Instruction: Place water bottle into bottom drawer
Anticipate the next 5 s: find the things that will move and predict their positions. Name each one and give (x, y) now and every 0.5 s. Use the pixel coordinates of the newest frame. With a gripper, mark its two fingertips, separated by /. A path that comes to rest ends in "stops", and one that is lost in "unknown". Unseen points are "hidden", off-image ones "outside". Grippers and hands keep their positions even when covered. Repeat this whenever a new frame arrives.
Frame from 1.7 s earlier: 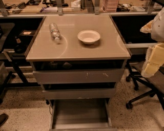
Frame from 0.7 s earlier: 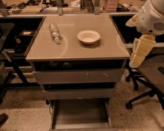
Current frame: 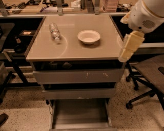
gripper with yellow fingers: (122, 60)/(121, 21) (110, 48)/(114, 17) (102, 43)/(108, 16) (95, 42)/(102, 15) (91, 39)/(96, 14) (86, 36)/(91, 13) (81, 34)/(86, 12) (75, 33)/(80, 13) (68, 36)/(72, 16) (62, 38)/(67, 18) (60, 37)/(65, 17)

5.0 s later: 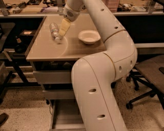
gripper with yellow fingers: (60, 37)/(65, 17) (58, 38)/(63, 18) (56, 38)/(62, 18) (52, 37)/(60, 18) (51, 36)/(59, 19) (50, 35)/(59, 19) (50, 35)/(60, 20) (50, 36)/(60, 21) (48, 38)/(59, 24) (48, 40)/(59, 27) (49, 41)/(60, 30)

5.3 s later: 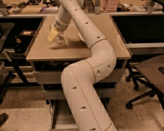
clear plastic water bottle: (55, 32) (51, 32) (48, 32) (46, 31) (44, 27) (45, 27) (50, 33) (50, 31) (49, 28) (48, 25) (50, 23)
gripper with yellow fingers: (49, 42)/(61, 33) (51, 42)/(60, 35) (53, 41)/(59, 37) (54, 39)/(58, 36) (55, 33)/(57, 30) (57, 32)/(59, 29) (61, 40)/(63, 37) (61, 38)/(63, 35) (60, 35)/(62, 32) (60, 33)/(62, 30) (62, 33)/(64, 30)

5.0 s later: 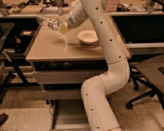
clear plastic water bottle: (50, 23) (51, 22) (56, 21) (64, 20) (71, 21) (73, 21) (74, 20) (77, 26) (81, 32) (81, 32) (83, 40)
gripper with yellow fingers: (62, 33)/(64, 30) (62, 33)/(64, 29) (67, 32)/(69, 29) (75, 33)/(76, 29) (82, 36)/(84, 32) (83, 37)/(85, 33) (84, 37)/(86, 32) (87, 44)/(89, 39) (91, 51)/(93, 46) (90, 51)/(92, 47) (92, 60)/(94, 56)

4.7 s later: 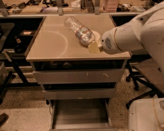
clear plastic water bottle: (80, 32) (84, 44) (86, 53) (85, 60) (86, 69) (87, 80) (89, 84) (91, 87) (94, 93) (97, 99) (98, 105)
gripper with yellow fingers: (90, 51)/(92, 47) (93, 64)/(95, 60) (93, 73)/(95, 69) (92, 79)/(94, 76) (92, 88)/(94, 84) (93, 97)/(95, 94) (94, 101)/(96, 98) (96, 103)/(98, 101) (99, 108)/(101, 108) (102, 113)/(104, 114) (102, 118)/(105, 119)

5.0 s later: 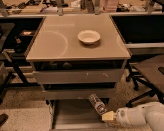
clear plastic water bottle: (98, 105) (97, 107) (96, 109) (95, 111) (93, 112) (91, 113) (88, 114) (85, 114) (83, 115) (82, 115) (81, 115)
gripper with yellow fingers: (102, 118)/(105, 119) (101, 119)/(103, 121) (100, 120)/(102, 122) (98, 121)/(100, 123) (97, 122)/(99, 123) (95, 122)/(97, 124) (92, 122)/(94, 124) (90, 122)/(91, 124) (88, 122)/(90, 124) (87, 122)/(88, 124) (86, 121)/(88, 123)

